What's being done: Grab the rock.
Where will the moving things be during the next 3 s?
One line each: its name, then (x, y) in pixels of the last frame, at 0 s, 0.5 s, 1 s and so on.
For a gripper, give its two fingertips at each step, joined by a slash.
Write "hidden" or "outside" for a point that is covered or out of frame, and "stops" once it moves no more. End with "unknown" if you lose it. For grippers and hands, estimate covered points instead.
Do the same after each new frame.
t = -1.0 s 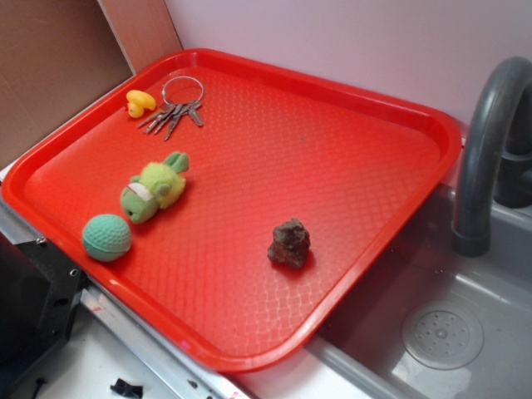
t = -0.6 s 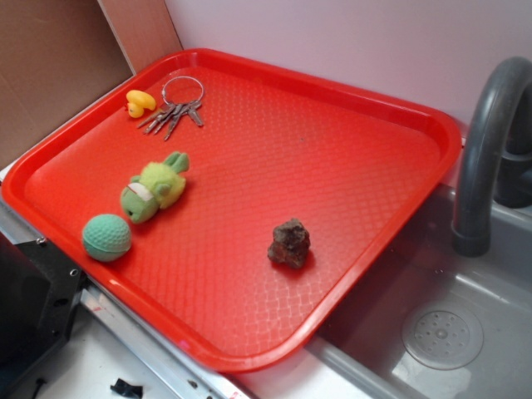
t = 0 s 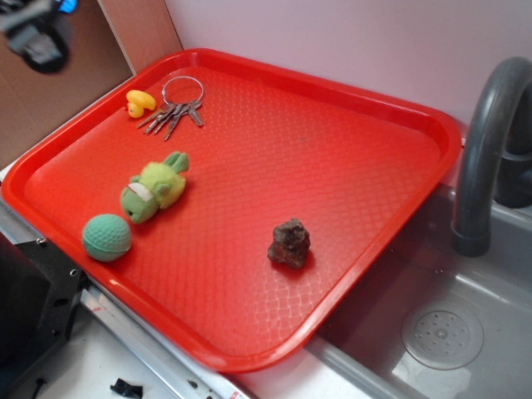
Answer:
dark brown rock: (289, 244) (289, 244) (289, 244) (289, 244) (290, 249) (277, 249) hidden
robot's right gripper: (74, 10)/(71, 50) (222, 75)/(182, 128) (293, 167)/(243, 218) (308, 230)/(265, 280) (314, 246)/(284, 285) (287, 215)/(269, 253) (193, 69)/(204, 94)

